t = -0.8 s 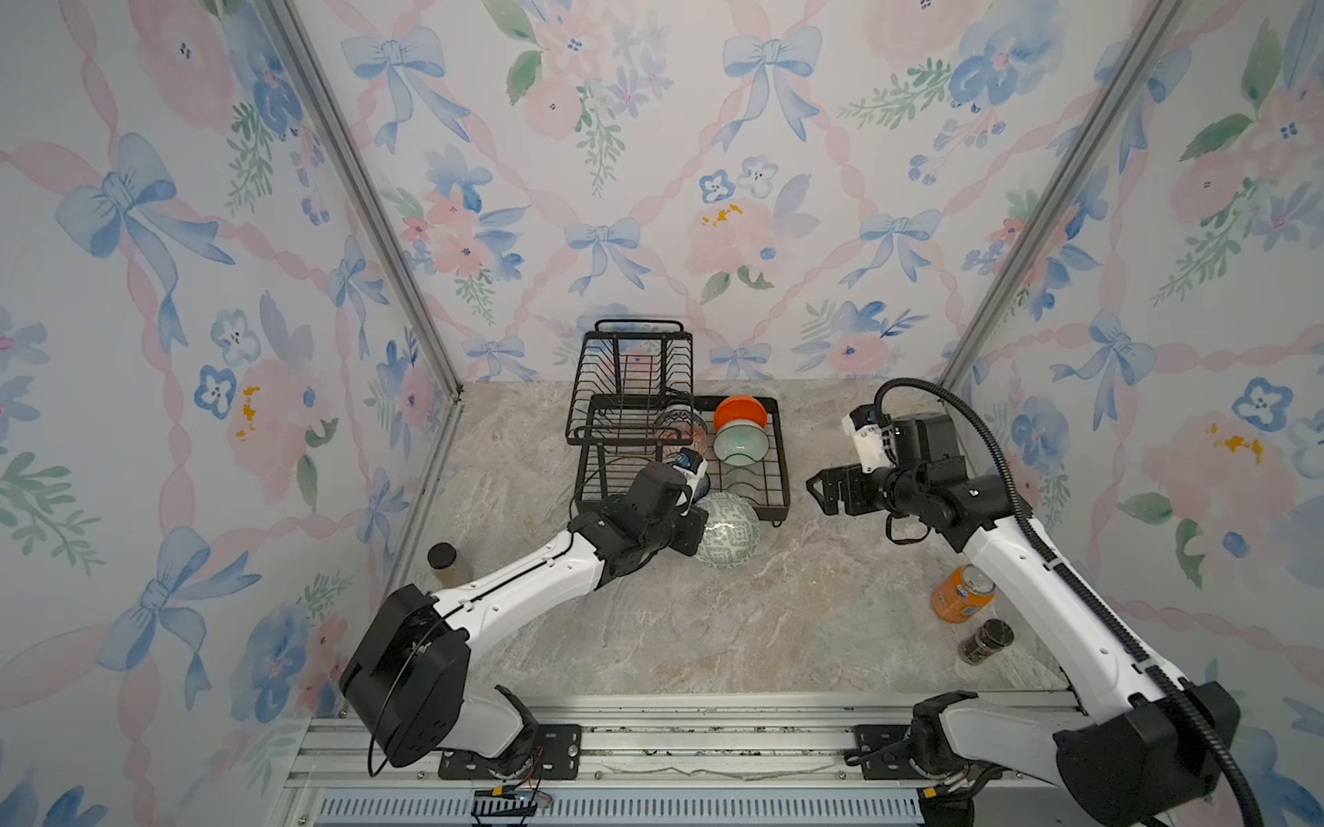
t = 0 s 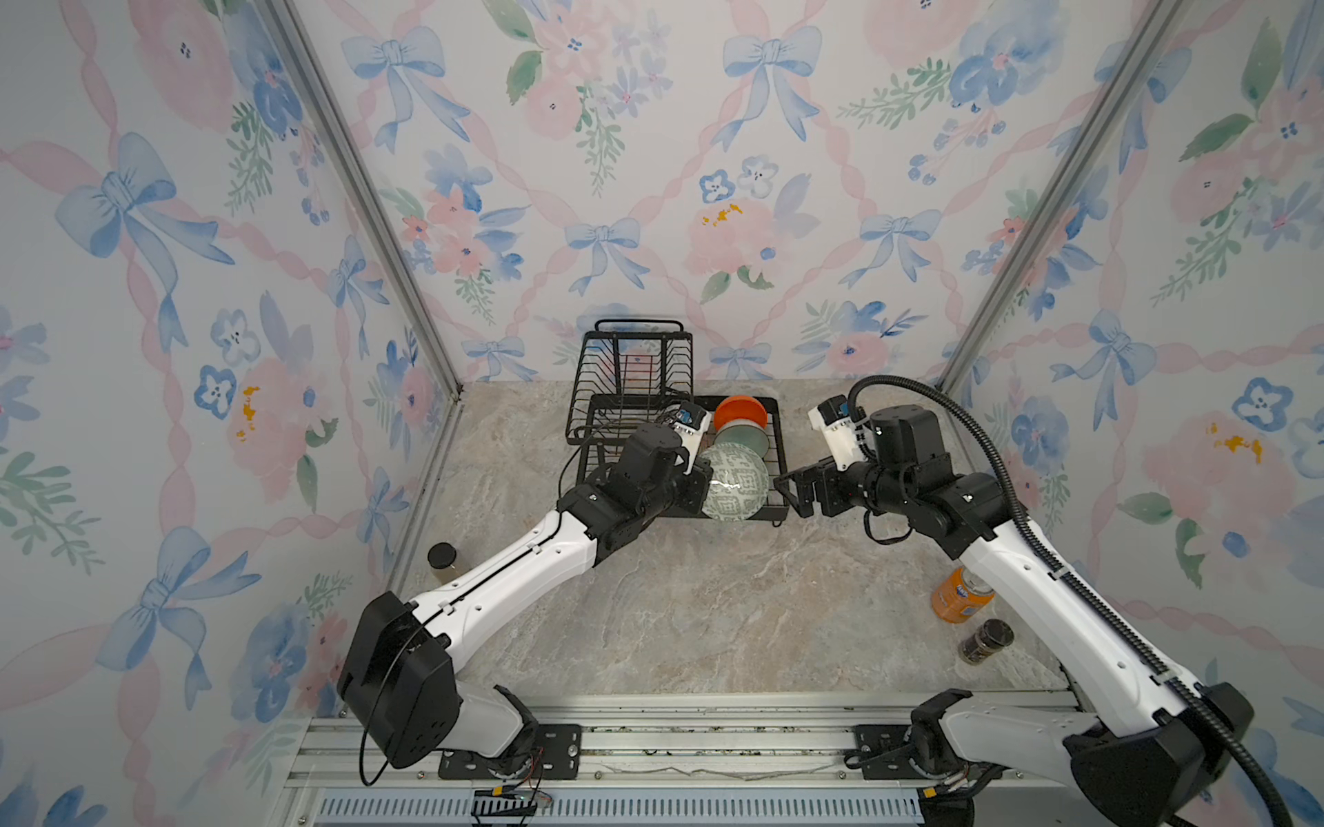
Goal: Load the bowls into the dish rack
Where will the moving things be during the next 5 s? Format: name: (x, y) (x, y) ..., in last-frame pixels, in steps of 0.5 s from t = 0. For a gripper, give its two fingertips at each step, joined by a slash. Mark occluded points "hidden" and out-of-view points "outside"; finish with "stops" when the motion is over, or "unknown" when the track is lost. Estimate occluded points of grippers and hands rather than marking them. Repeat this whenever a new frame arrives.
left gripper: (714, 478)/(708, 492) (714, 478)/(708, 492) (714, 476)/(708, 492) (715, 476)/(709, 492) (717, 476)/(710, 494) (725, 472)/(712, 497) (721, 475)/(705, 504) (689, 493)/(677, 520) (662, 504)/(653, 531) (654, 504)/(647, 531) (651, 504)/(645, 531)
right gripper: (776, 484)/(801, 515) (751, 476)/(774, 507) (744, 472)/(765, 501) (749, 471)/(764, 496) (753, 471)/(763, 492) (755, 472)/(764, 492) (757, 476)/(767, 495) (761, 482)/(769, 497) (754, 474)/(765, 484) stops

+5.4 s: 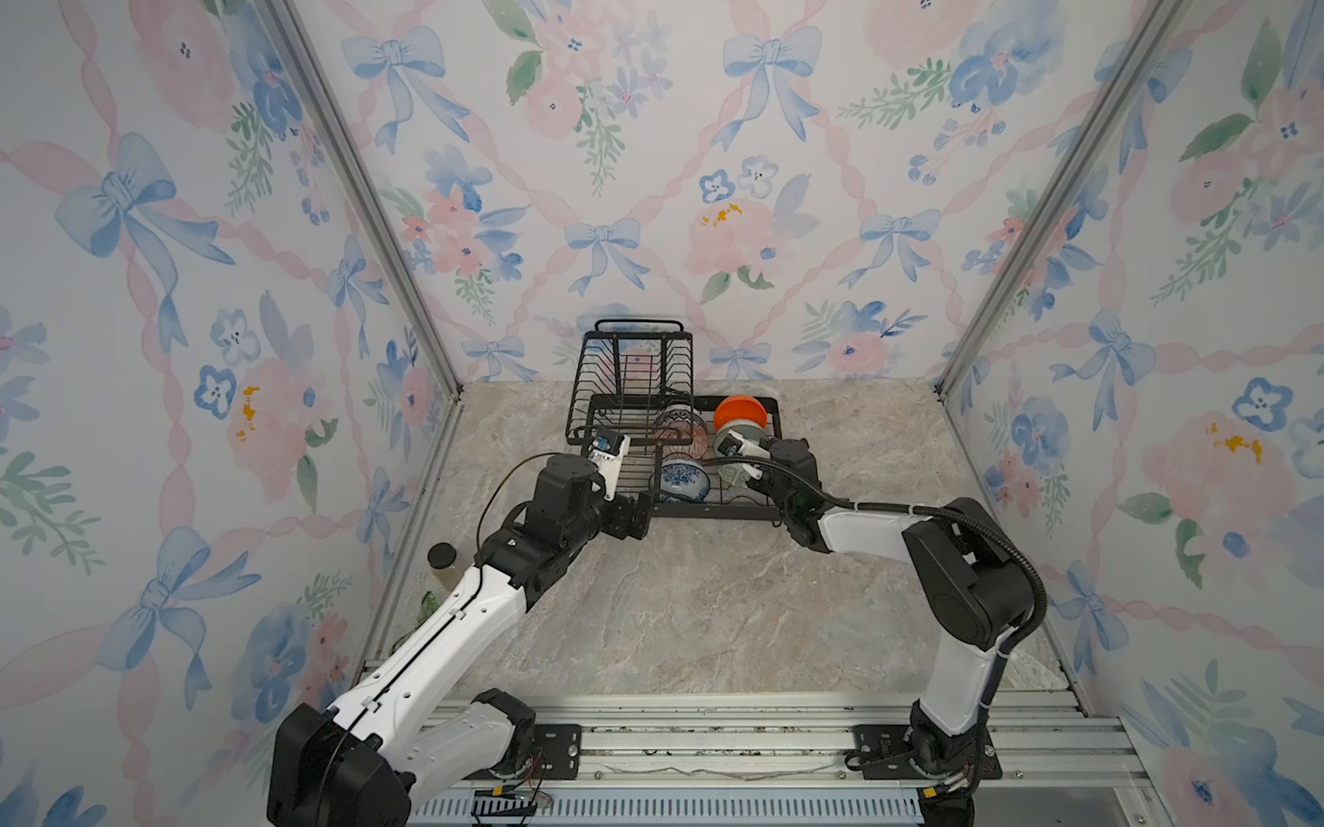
left gripper: (650, 502)/(643, 529) (650, 502)/(643, 529) (650, 502)/(643, 529) (650, 502)/(643, 529) (650, 502)/(643, 529) (650, 502)/(643, 529) (646, 496)/(638, 526) (609, 492)/(610, 523) (559, 494)/(572, 530) stops
right gripper: (747, 478)/(757, 486) (747, 484)/(755, 492) (747, 482)/(756, 490) (747, 480)/(757, 488) (741, 478)/(756, 491) (738, 478)/(755, 494) (753, 467)/(770, 487) (815, 445)/(822, 476) (859, 469)/(854, 503) (862, 487)/(854, 520) (858, 492)/(850, 525)

